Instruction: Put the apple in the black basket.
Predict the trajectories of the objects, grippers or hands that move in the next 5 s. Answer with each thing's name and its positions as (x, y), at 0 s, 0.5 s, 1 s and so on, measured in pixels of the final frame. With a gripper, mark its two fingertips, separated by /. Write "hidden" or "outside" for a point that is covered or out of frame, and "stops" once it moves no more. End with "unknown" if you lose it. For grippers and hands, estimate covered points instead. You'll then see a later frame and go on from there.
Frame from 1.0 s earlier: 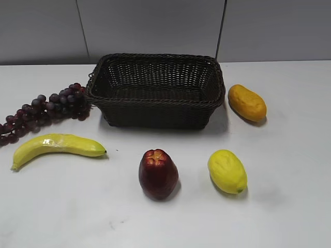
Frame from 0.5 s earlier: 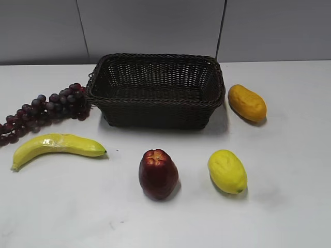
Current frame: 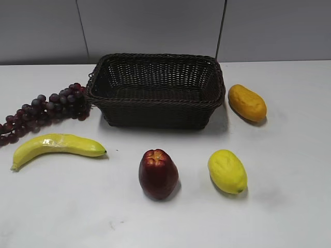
dark red apple: (158, 174) (158, 174) (158, 174) (158, 174) (158, 174) (158, 174) (158, 174) (150, 161) (135, 86) (158, 36) (171, 61)
robot's right gripper: outside outside (328, 125)/outside (229, 122)/(261, 116) (137, 159)/(168, 145) (143, 174)/(171, 158) (143, 178)/(169, 162) (141, 175)/(167, 159) (104, 75)/(132, 63) (163, 32)/(188, 25) (155, 63)/(176, 58)

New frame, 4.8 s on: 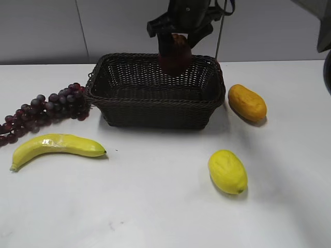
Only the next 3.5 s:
dark red apple: (175, 55) (167, 71) (158, 86) stops
robot's right gripper: (162, 56)/(185, 50) (150, 83)/(170, 79) (149, 84)/(172, 79) (151, 24)/(177, 20) outside (328, 29)/outside outside outside

